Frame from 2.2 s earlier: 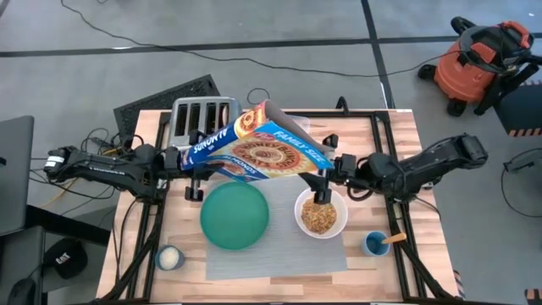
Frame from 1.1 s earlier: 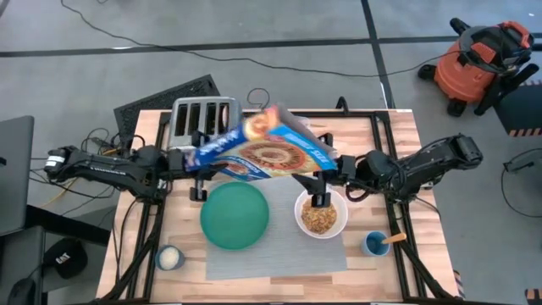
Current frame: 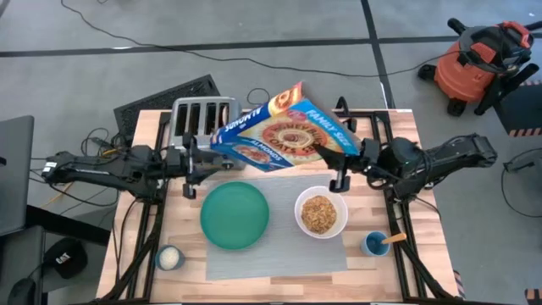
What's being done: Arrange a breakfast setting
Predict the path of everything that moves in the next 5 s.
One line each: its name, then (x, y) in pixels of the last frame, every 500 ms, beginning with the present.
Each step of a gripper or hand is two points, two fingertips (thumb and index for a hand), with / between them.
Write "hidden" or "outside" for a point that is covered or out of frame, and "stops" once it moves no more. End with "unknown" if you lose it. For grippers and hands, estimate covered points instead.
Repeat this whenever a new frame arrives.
cereal box: (285, 133) (285, 137) (279, 144) (288, 136) (307, 128) (334, 121) (349, 119) stops
orange shop vacuum: (478, 64) (478, 64) (478, 64) (478, 64) (478, 64) (478, 64) (478, 64) (478, 64) (478, 64) (470, 59) (434, 36)
human hand: outside outside outside outside outside outside outside outside (523, 25)/(517, 21) (498, 23)/(492, 19) outside
robot's left gripper: (221, 156)/(221, 167) (231, 166)/(231, 167) (232, 165)/(232, 165) (234, 166)/(234, 166) (230, 166)/(230, 166) (231, 167)/(231, 167) stops
robot's right gripper: (315, 145)/(316, 142) (316, 146)/(316, 143) (306, 151)/(307, 148) (305, 150)/(306, 147) (341, 126)/(342, 124) (360, 118)/(362, 116) (360, 126)/(362, 125) (356, 133)/(361, 130) (353, 134)/(365, 129) (352, 131)/(363, 126) (353, 128)/(364, 122)

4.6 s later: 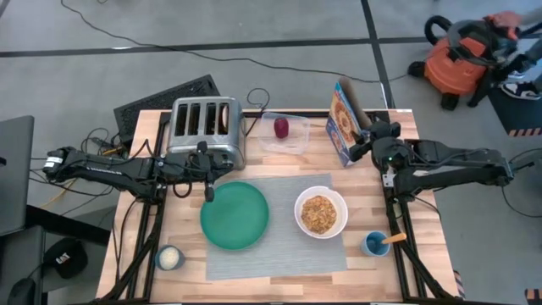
cereal box: (348, 123) (348, 123) (346, 124) (337, 130) (319, 146) (313, 151) (314, 149) (314, 148) (316, 146) (318, 145) (321, 143)
orange shop vacuum: (467, 58) (432, 34) (421, 26) (417, 22) (417, 23) (414, 29) (406, 37) (392, 42) (386, 44) (385, 46) (384, 54)
robot's left gripper: (233, 168)/(233, 168) (233, 168)/(233, 168) (233, 168)/(233, 168) (233, 168)/(233, 168) (233, 168)/(233, 168) (237, 174)/(237, 174) (260, 175)/(260, 187) (281, 176)/(282, 189) (287, 169)/(288, 180) (293, 172)/(293, 173) (302, 161)/(302, 161)
robot's right gripper: (352, 132)/(363, 126) (354, 127)/(365, 120) (356, 122)/(367, 115) (358, 119)/(368, 112) (356, 123)/(366, 115) (339, 150)/(347, 139) (328, 163)/(335, 152) (328, 165)/(334, 153) (327, 166)/(334, 154) (327, 166)/(333, 154) (334, 178)/(339, 166)

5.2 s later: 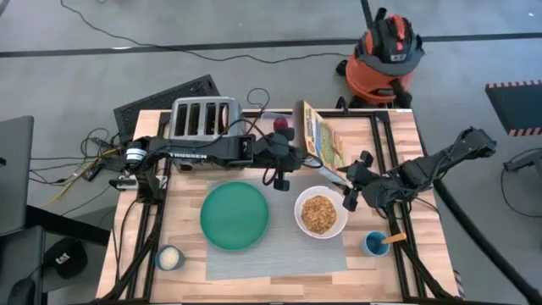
cereal box: (321, 142) (318, 143) (312, 146) (309, 149) (321, 145) (334, 136) (339, 130) (333, 134) (330, 136) (331, 134) (333, 132)
orange shop vacuum: (383, 62) (377, 78) (379, 97) stops
robot's left gripper: (304, 159)/(304, 159) (307, 165)/(307, 165) (307, 172)/(307, 172) (308, 170)/(308, 170) (297, 151)/(297, 151) (278, 152)/(278, 152) (270, 155)/(270, 155) stops
robot's right gripper: (331, 181)/(337, 169) (318, 179)/(326, 163) (311, 173)/(317, 159) (313, 166)/(314, 164) (332, 150)/(332, 149) (343, 140)/(344, 140) (340, 140)/(340, 140) (340, 143)/(340, 143) (335, 151)/(336, 150) (332, 155)/(338, 147) (333, 151)/(343, 141)

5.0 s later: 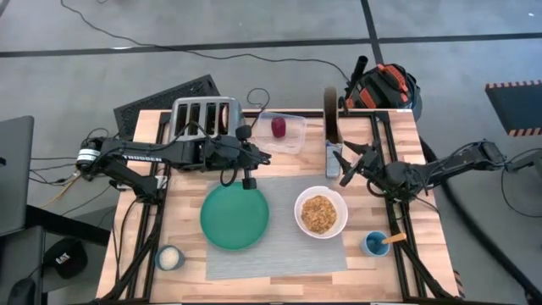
cereal box: (333, 132) (324, 134) (314, 135) (305, 136) (317, 132) (329, 130) (340, 132) (333, 131) stops
robot's left gripper: (271, 156)/(271, 156) (271, 156)/(271, 156) (271, 156)/(271, 156) (274, 143)/(274, 143) (291, 137)/(291, 137) (314, 143)/(314, 143) (330, 153)/(330, 153) (333, 150)/(333, 150) stops
robot's right gripper: (333, 151)/(343, 141) (335, 147)/(344, 136) (337, 144)/(347, 132) (339, 142)/(349, 129) (338, 148)/(347, 135) (339, 160)/(347, 149) (342, 162)/(350, 152) (349, 161)/(357, 151) (349, 161)/(356, 150) (347, 133)/(355, 122) (335, 122)/(345, 115)

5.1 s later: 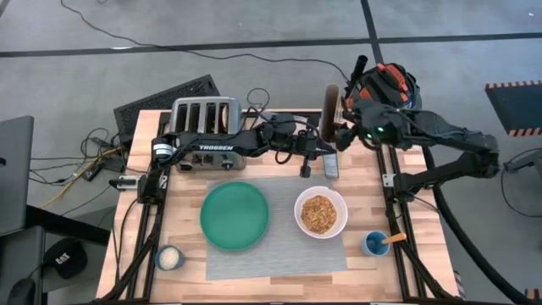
cereal box: (331, 130) (333, 130) (340, 130) (342, 133) (354, 132) (358, 133) (357, 132) (357, 132) (356, 133) (341, 138) (344, 136)
orange shop vacuum: (381, 99) (381, 99) (381, 96) (381, 95) (380, 95) (370, 86) (345, 67) (329, 57) stops
human hand: outside outside outside outside (451, 114)/(451, 107) (402, 99)/(399, 94) outside (425, 97)/(422, 91) (382, 49)/(380, 42) (330, 47)/(326, 42) (315, 61)/(309, 57)
robot's left gripper: (336, 152)/(336, 152) (336, 152)/(336, 152) (334, 148)/(334, 148) (303, 133)/(303, 133) (286, 127)/(286, 127) (286, 130)/(286, 130) (286, 131)/(286, 131) (286, 131)/(286, 131) (286, 131)/(286, 131) (304, 147)/(304, 147) (330, 134)/(330, 134)
robot's right gripper: (331, 124)/(342, 116) (331, 127)/(342, 120) (350, 129)/(351, 129) (361, 126)/(362, 126) (373, 130)/(373, 130) (373, 132)/(374, 132) (369, 135)/(374, 132) (370, 127)/(379, 123) (373, 118)/(382, 114) (363, 127)/(371, 120) (363, 140)/(371, 133)

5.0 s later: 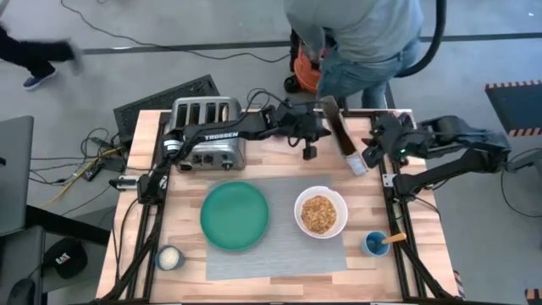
cereal box: (344, 136) (346, 134) (349, 135) (353, 140) (358, 143) stops
orange shop vacuum: (326, 55) (306, 46) (281, 38) (243, 31) (192, 21) (148, 21) (147, 21) (120, 15) (80, 19) (43, 34) (38, 36)
human hand: (315, 61)/(309, 57) (287, 49)/(282, 45) (268, 40)/(263, 36) outside outside outside outside outside outside outside (17, 27)/(10, 24)
robot's left gripper: (330, 134)/(330, 134) (336, 126)/(336, 126) (337, 127)/(337, 127) (338, 124)/(338, 124) (342, 137)/(342, 137) (341, 137)/(341, 137) (341, 138)/(341, 138) (340, 139)/(340, 139) (341, 140)/(341, 140) (341, 140)/(341, 140) (336, 134)/(336, 134)
robot's right gripper: (363, 140)/(371, 133) (363, 151)/(371, 145) (358, 155)/(366, 148) (352, 155)/(359, 148) (363, 162)/(370, 155) (368, 170)/(374, 163) (366, 165)/(372, 158) (352, 173)/(358, 166) stops

